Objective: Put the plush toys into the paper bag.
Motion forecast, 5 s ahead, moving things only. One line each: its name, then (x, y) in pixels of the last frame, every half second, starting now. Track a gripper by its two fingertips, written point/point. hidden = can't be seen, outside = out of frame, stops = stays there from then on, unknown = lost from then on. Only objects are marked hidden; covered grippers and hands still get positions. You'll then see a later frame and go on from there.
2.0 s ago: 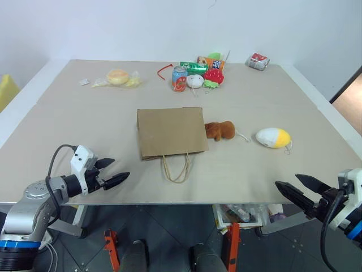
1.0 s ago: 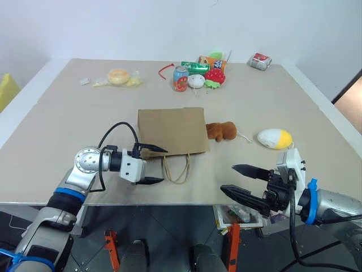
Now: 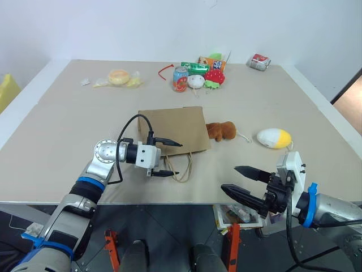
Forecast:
brown paper bag: (174, 132) (174, 132) (174, 131) (175, 130) (175, 131) (175, 131) (179, 129) (180, 128) (178, 128) (177, 130) (180, 132)
left gripper: (183, 146)/(179, 173) (181, 157)/(180, 160) (186, 141)/(185, 144) (185, 131)/(185, 133) (181, 117)/(180, 119) (174, 97)/(175, 100) (185, 98)/(185, 101) (192, 91)/(193, 95) (194, 79)/(195, 83) (193, 83)/(193, 87) (187, 96)/(188, 100)
right gripper: (234, 168)/(221, 186) (231, 168)/(218, 186) (220, 168)/(217, 173) (202, 152)/(201, 155) (187, 146)/(185, 148) (182, 145)/(180, 148) (182, 145)/(180, 147) (182, 145)/(181, 147) (180, 148)/(178, 151) (177, 149)/(175, 152) (180, 137)/(179, 139)

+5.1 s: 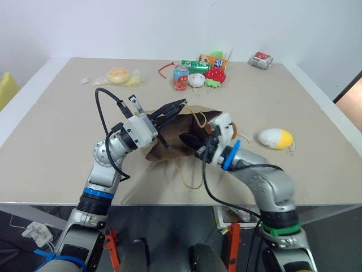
white and yellow capsule plush: (274, 138) (274, 138) (274, 138) (274, 138) (272, 138) (264, 133) (245, 122) (205, 140) (186, 143) (183, 145) (174, 137)
left gripper: (186, 99)/(187, 103) (189, 105)/(189, 109) (189, 108)/(189, 112) (186, 111)/(186, 115) (185, 114)/(186, 116) (187, 117)/(188, 120) (182, 110)/(184, 112) (185, 108)/(186, 110) (188, 105)/(189, 108) stops
right gripper: (181, 134)/(179, 137) (214, 130)/(213, 133) (279, 128)/(278, 131) (282, 128)/(269, 135) (276, 130)/(265, 141) (269, 128)/(261, 135) (253, 115)/(247, 119) (212, 133)/(207, 137) (191, 137)/(186, 142) (187, 143)/(183, 147) (231, 116)/(223, 126)

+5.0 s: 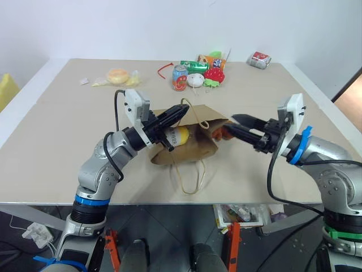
brown plush animal: (219, 130) (219, 129) (220, 127) (220, 126) (228, 125) (248, 125) (196, 141) (188, 146) (187, 147) (187, 147) (191, 139)
left gripper: (188, 104)/(189, 107) (187, 104)/(188, 107) (186, 104)/(188, 107) (186, 105)/(187, 108) (187, 105)/(188, 107) (187, 104)/(188, 106) (188, 104)/(189, 107) (187, 103)/(188, 105) (187, 103)/(188, 105) (187, 103)/(188, 105) (187, 96)/(188, 99)
right gripper: (231, 116)/(223, 126) (238, 120)/(228, 128) (231, 120)/(223, 128) (227, 122)/(221, 129) (235, 125)/(232, 129) (258, 129)/(256, 133) (208, 143)/(206, 146) (207, 136)/(195, 151) (231, 140)/(218, 156) (217, 158)/(204, 167) (209, 149)/(207, 151)

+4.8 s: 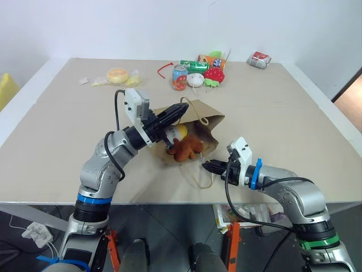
brown paper bag: (186, 131) (190, 123) (198, 119) (200, 120) (200, 120) (199, 120) (200, 120) (201, 120) (202, 120) (204, 119) (205, 120)
white and yellow capsule plush: (173, 134) (182, 128) (195, 122) hidden hidden hidden hidden hidden hidden hidden hidden
brown plush animal: (186, 148) (198, 127) (208, 113) (207, 112) (207, 112) (206, 112) (206, 111) (206, 111) (206, 110) (207, 108) (209, 108)
left gripper: (187, 103)/(188, 105) (186, 86)/(188, 88) (177, 90)/(176, 97) (170, 81)/(172, 84) (161, 94)/(175, 100) (152, 112)/(166, 131) (157, 121)/(168, 143) (169, 119)/(181, 138) (184, 119)/(196, 138) (187, 121)/(197, 134) (185, 124)/(189, 129)
right gripper: (204, 163)/(202, 165) (217, 129)/(215, 131) (227, 107)/(226, 109) (231, 97)/(228, 98) (263, 63)/(257, 66) (263, 98)/(257, 102) (237, 124)/(232, 130) (211, 125)/(208, 128) (203, 125)/(201, 127) (201, 124)/(199, 126) (210, 122)/(208, 124)

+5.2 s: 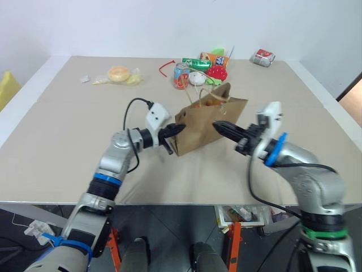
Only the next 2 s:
brown paper bag: (206, 121) (185, 136) (184, 142) (183, 141) (182, 140)
brown plush animal: (210, 108) (189, 123) (188, 130) (186, 130) (184, 130)
left gripper: (184, 125)/(186, 126) (158, 132)/(158, 134) (151, 130)/(153, 133) (144, 120)/(146, 125) (136, 110)/(140, 117)
right gripper: (214, 121)/(213, 124) (252, 133)/(251, 136) (241, 146)/(239, 149) (239, 149)/(237, 152) (238, 152)/(236, 155)

